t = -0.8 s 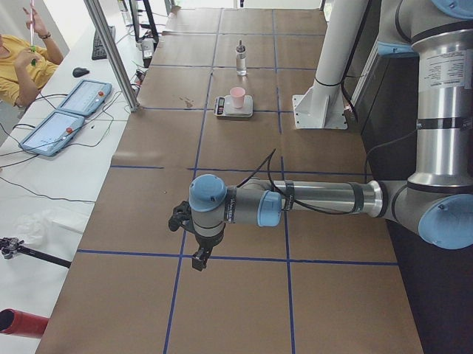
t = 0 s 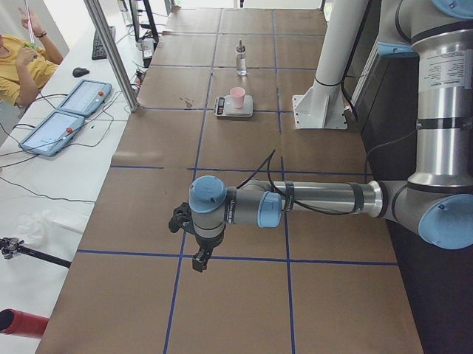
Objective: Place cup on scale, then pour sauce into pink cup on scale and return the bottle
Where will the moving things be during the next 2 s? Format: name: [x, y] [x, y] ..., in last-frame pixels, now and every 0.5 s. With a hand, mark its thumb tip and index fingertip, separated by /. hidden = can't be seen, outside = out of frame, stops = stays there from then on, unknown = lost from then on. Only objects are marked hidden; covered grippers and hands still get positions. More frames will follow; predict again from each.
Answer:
thin rod with green handle: [30, 28] [31, 28] [31, 28] [35, 23] [38, 17]
human hand on the left: [30, 47]/[38, 53] [26, 46]/[34, 50] [22, 44]/[30, 48] [16, 44]/[26, 47] [10, 44]/[21, 46]

